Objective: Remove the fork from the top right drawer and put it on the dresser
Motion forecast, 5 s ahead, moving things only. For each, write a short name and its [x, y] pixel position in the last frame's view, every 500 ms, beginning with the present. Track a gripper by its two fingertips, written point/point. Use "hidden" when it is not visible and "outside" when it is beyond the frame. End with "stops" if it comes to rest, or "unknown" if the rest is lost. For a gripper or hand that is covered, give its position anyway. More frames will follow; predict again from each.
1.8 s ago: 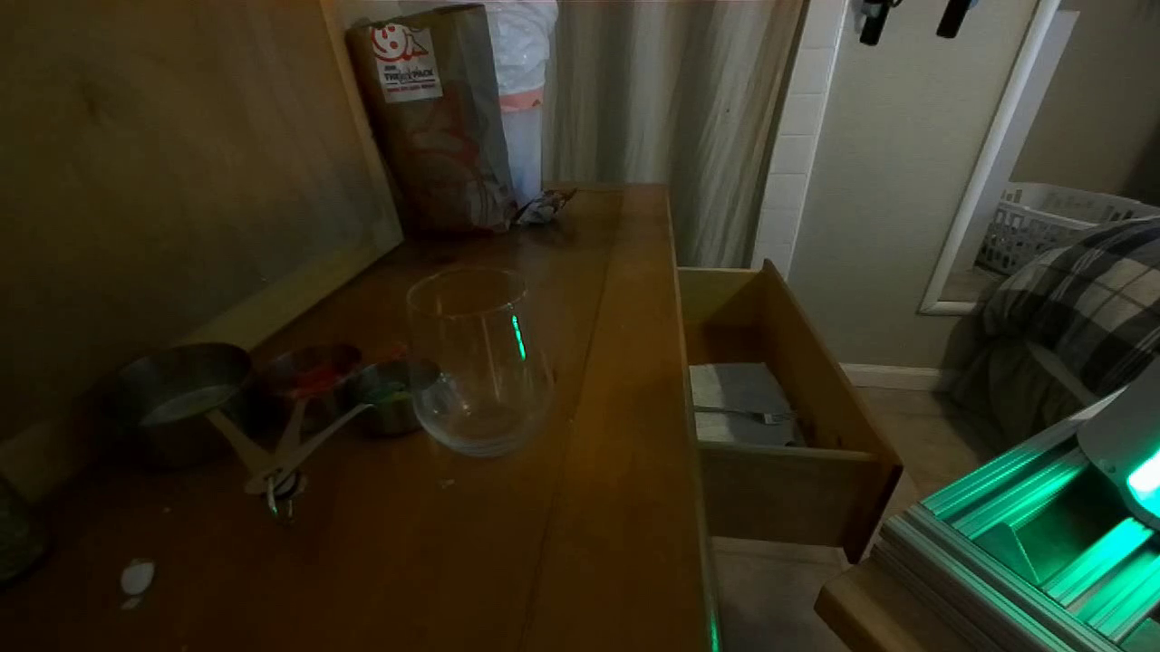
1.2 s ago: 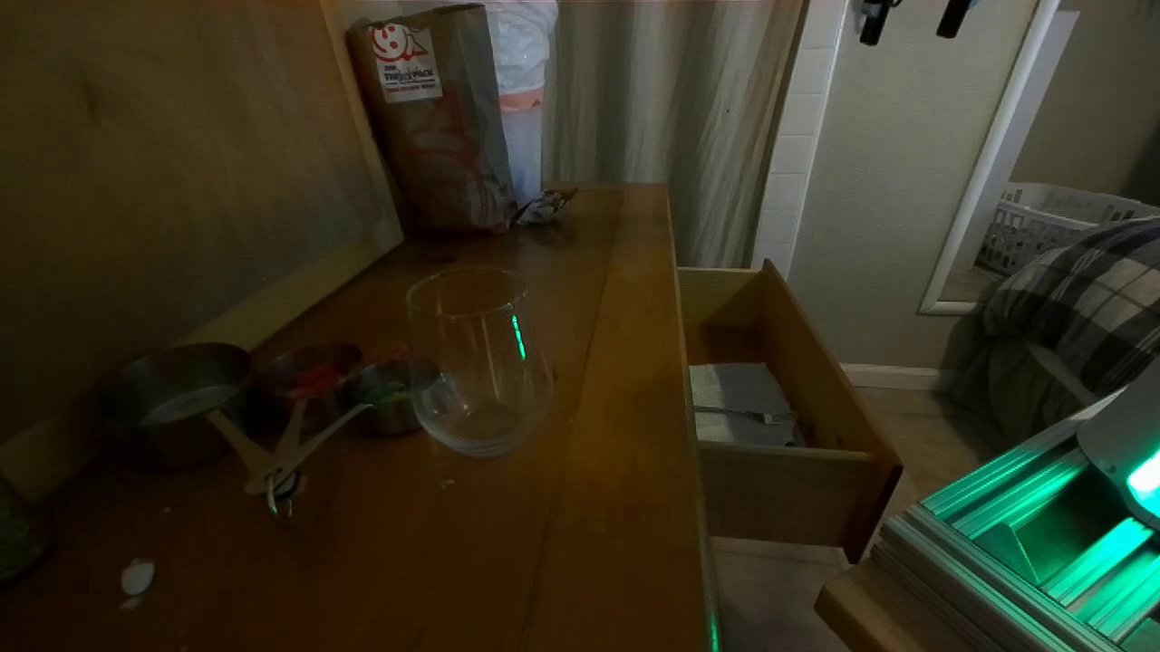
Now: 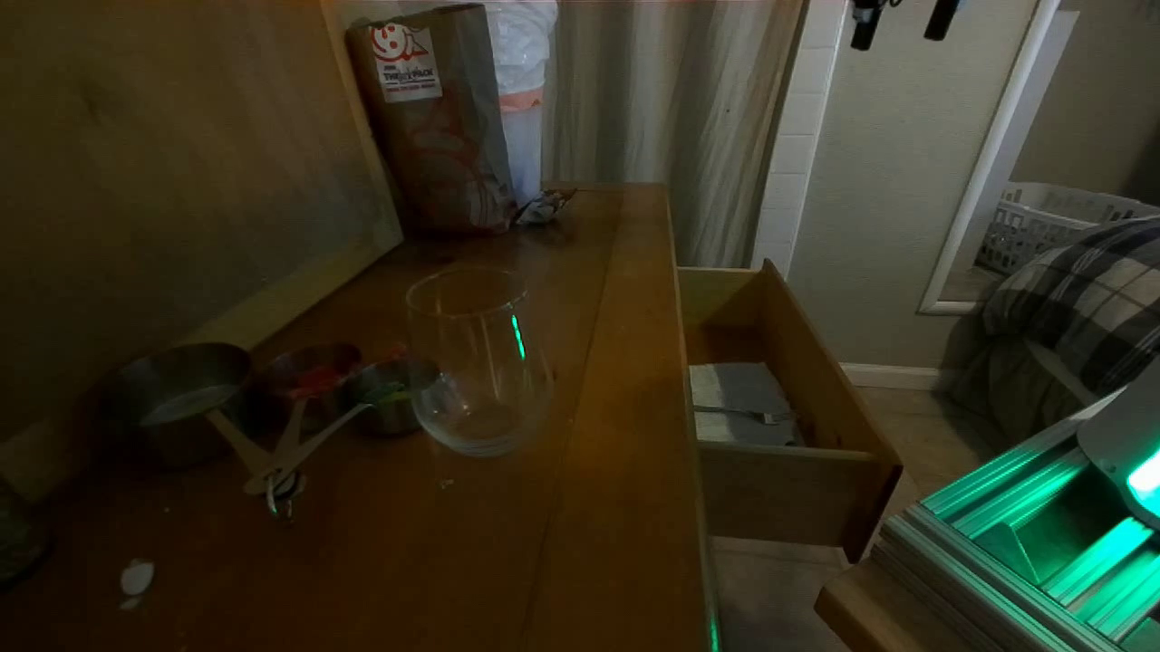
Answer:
gripper: [930, 38]/[862, 47] [840, 59]/[793, 76] [778, 113]/[757, 132] [773, 121]/[755, 141] [785, 159]/[781, 182] [754, 209]/[758, 238] [746, 231]/[750, 261] [733, 266]/[743, 294] [725, 320]/[740, 351] [755, 350]/[772, 382] [749, 369]/[763, 404]

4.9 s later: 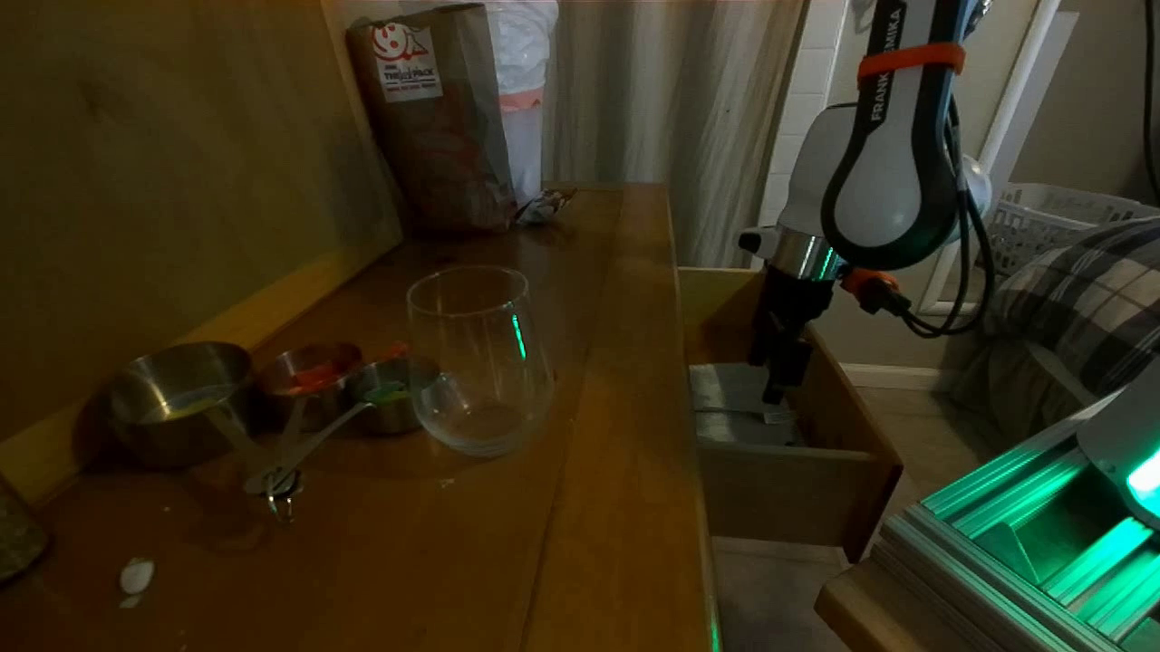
silver fork: [741, 415] [741, 415] [741, 415] [741, 415] [741, 415] [741, 415] [732, 396] [737, 348] [745, 297] [775, 235] [730, 206]
gripper: [754, 366]/[768, 400] [741, 370]/[755, 406] [727, 371]/[739, 406] [727, 384]/[736, 412] [728, 399]/[734, 418] [732, 413]/[733, 416] [726, 399]/[726, 402] [722, 346]/[722, 348] [739, 297]/[737, 299] [779, 227]/[777, 229] [726, 209]/[725, 211]

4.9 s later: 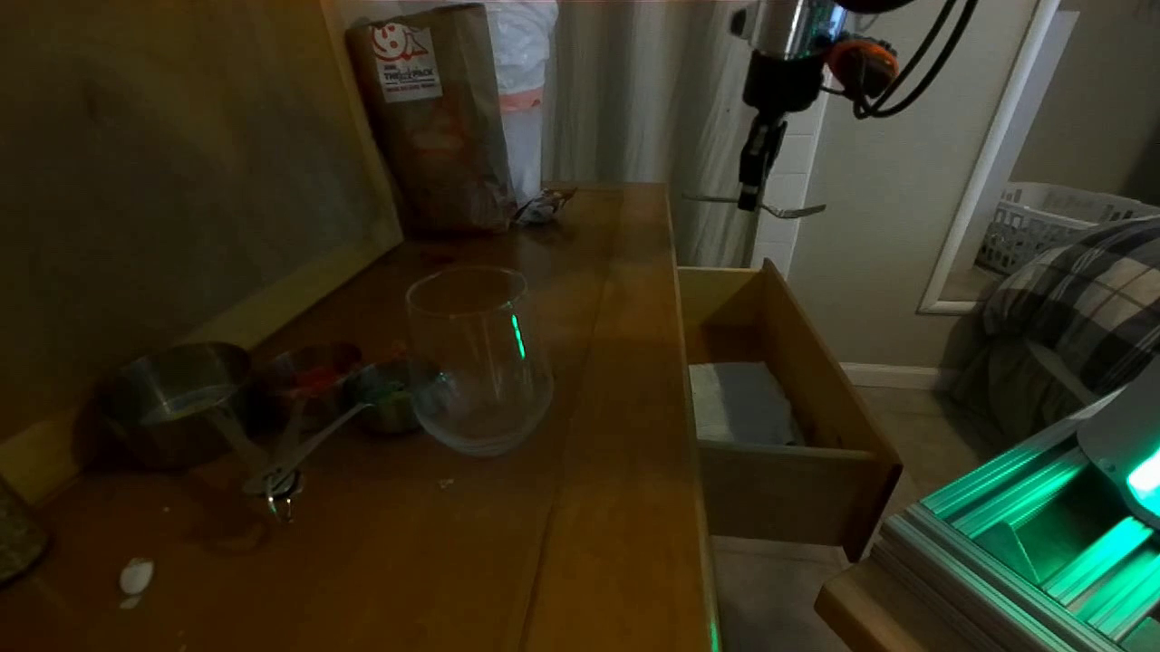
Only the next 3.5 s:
silver fork: [754, 205] [666, 208] [614, 257] [590, 268] stops
gripper: [747, 206]/[745, 208] [663, 209]/[663, 212] [611, 261]/[613, 263] [589, 259]/[598, 268] [582, 225]/[605, 248] [640, 167]/[659, 192] [732, 142]/[735, 158] [766, 97]/[759, 106]

